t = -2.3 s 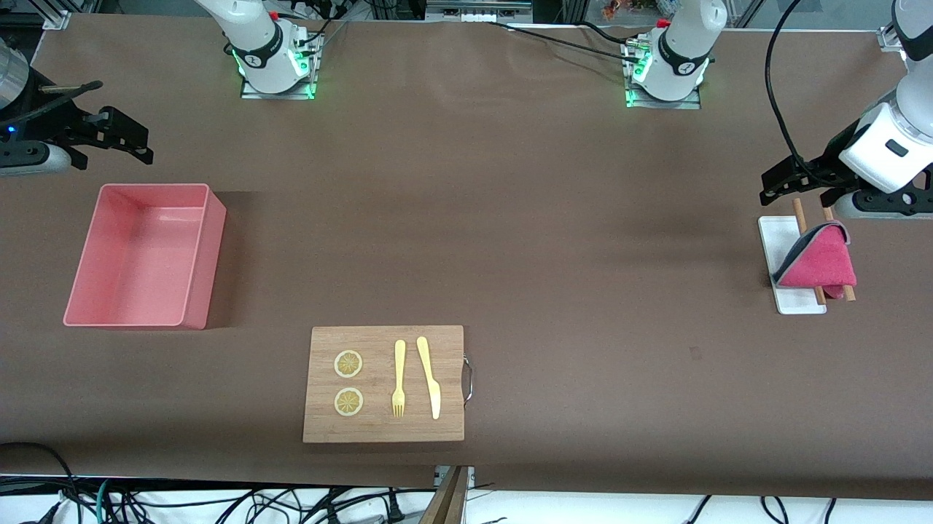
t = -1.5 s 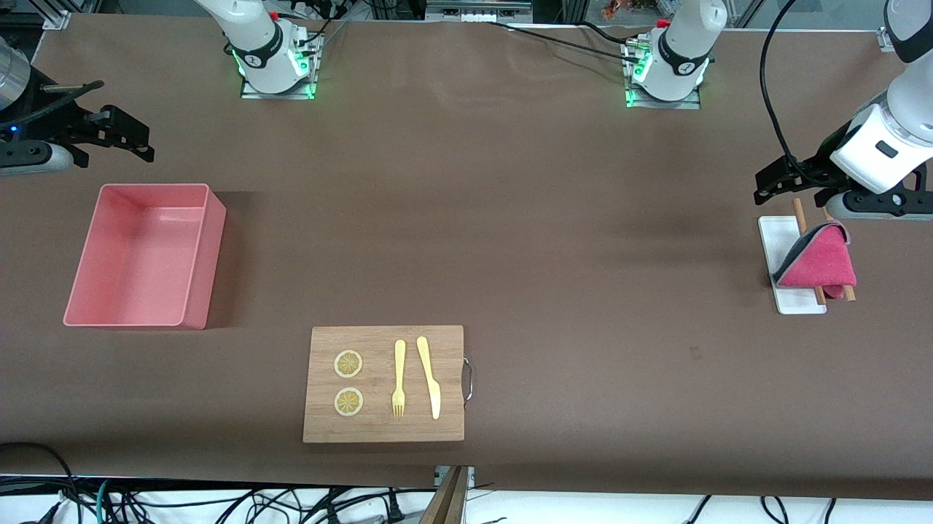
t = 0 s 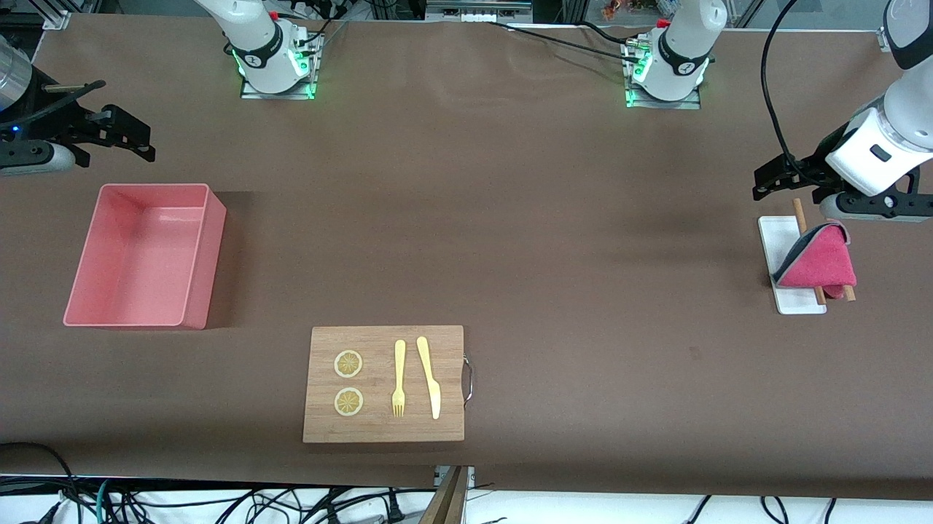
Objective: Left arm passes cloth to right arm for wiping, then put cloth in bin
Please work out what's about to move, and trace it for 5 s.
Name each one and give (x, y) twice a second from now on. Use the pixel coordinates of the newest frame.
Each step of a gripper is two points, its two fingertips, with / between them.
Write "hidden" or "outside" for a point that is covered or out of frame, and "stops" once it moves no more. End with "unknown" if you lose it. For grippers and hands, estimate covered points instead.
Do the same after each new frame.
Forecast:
pink and grey cloth: (818, 261) (818, 261) (818, 261) (818, 261) (818, 261) (818, 260) (818, 259) (818, 258) (788, 252) (709, 238) (629, 224)
robot's left gripper: (756, 194)/(811, 197) (779, 183)/(831, 206) (830, 186)/(865, 224) (864, 211)/(882, 253) (859, 213)/(869, 254) (848, 210)/(855, 245) (843, 227)/(844, 233) (846, 230)/(846, 232) (836, 226)/(836, 228) (768, 208)/(769, 210) (659, 193)/(659, 194)
robot's right gripper: (91, 157)/(151, 152) (91, 157)/(151, 152) (91, 157)/(151, 152) (91, 157)/(151, 152) (91, 157)/(151, 152) (91, 157)/(151, 152) (91, 157)/(151, 152) (91, 157)/(151, 152) (91, 157)/(151, 152) (90, 157)/(151, 152) (116, 177)/(171, 173)

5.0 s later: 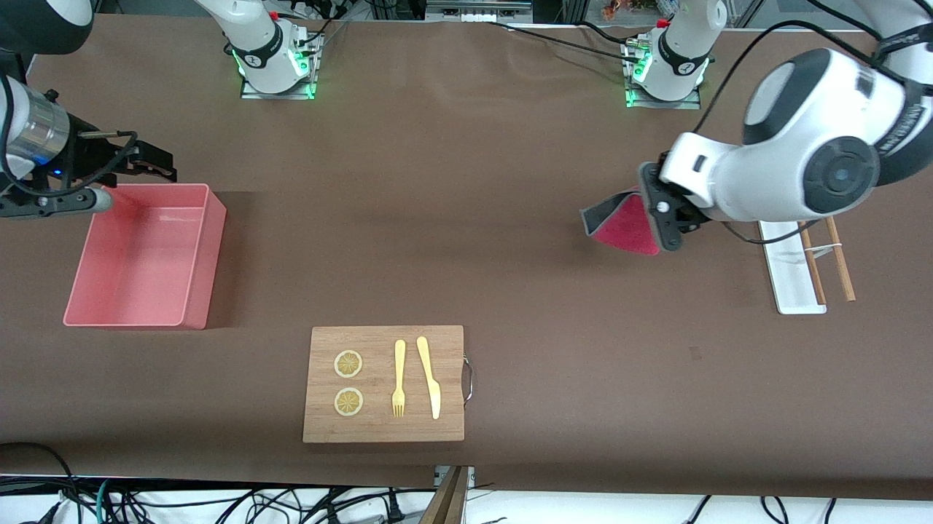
pink and grey cloth: (624, 223) (568, 228) (513, 232) (500, 212) (497, 205) (487, 210) (447, 227) (406, 244) (362, 250) (316, 247) (270, 244)
robot's left gripper: (653, 193)/(653, 194) (574, 202)/(575, 204) (535, 199)/(535, 200) (515, 182)/(515, 184) (511, 174)/(511, 176) (511, 174)/(511, 176) (511, 174)/(511, 176) (512, 161)/(512, 189) (572, 159)/(574, 215) (628, 189)/(649, 238) (686, 198)/(723, 242)
robot's right gripper: (118, 177)/(174, 172) (258, 178)/(303, 159) (390, 190)/(425, 153) (426, 208)/(454, 165) (457, 220)/(482, 175) (472, 218)/(488, 189) (471, 209)/(471, 207) (413, 220)/(414, 218) (310, 238)/(311, 237) (246, 239)/(247, 238) (247, 221)/(248, 221)

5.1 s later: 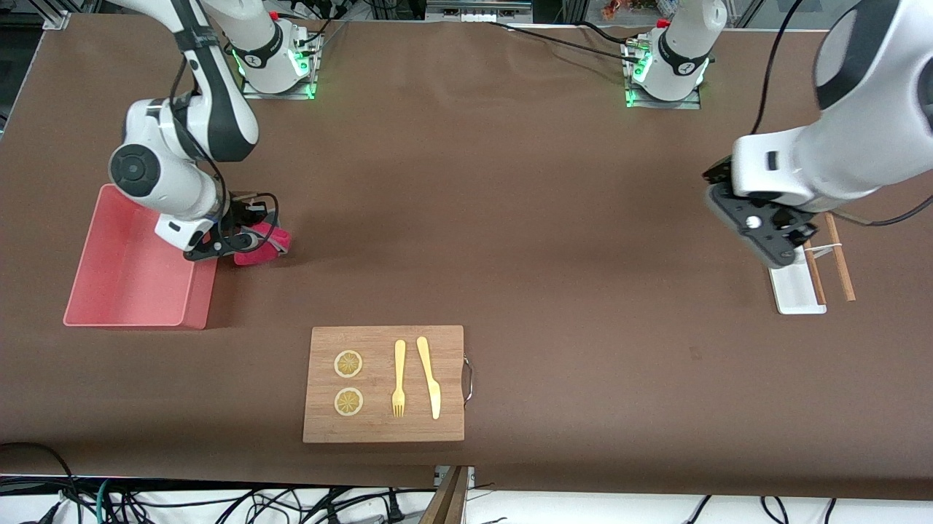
pink and grey cloth: (259, 243) (280, 252) (329, 250) (388, 248) (411, 251) (365, 269) (312, 273) (255, 265) (197, 248) (157, 238) (172, 248)
robot's left gripper: (709, 196)/(751, 239) (763, 202)/(820, 227) (793, 200)/(852, 199) (791, 201)/(847, 197) (782, 200)/(838, 197) stops
robot's right gripper: (251, 223)/(253, 222) (269, 234)/(271, 233) (326, 229)/(327, 229) (399, 225)/(401, 225) (416, 228)/(417, 229) (357, 249)/(358, 249) (298, 255)/(299, 255) (229, 255)/(231, 255) (185, 229)/(187, 229) (135, 217)/(136, 216) (133, 220)/(144, 218)

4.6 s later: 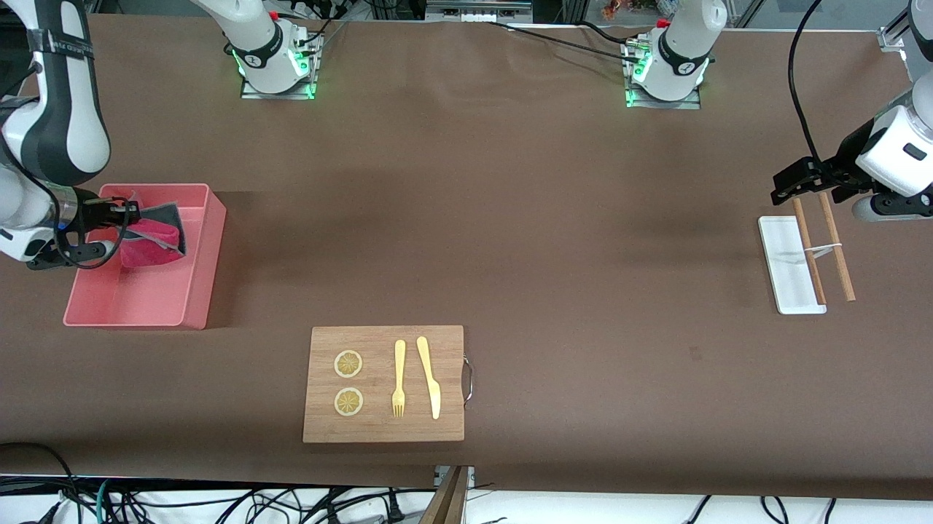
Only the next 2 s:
pink and grey cloth: (152, 237) (176, 250) stops
robot's right gripper: (135, 218)/(137, 218) (129, 220)/(145, 217) (128, 205)/(176, 202) (120, 156)/(172, 151) (120, 154)/(175, 148)

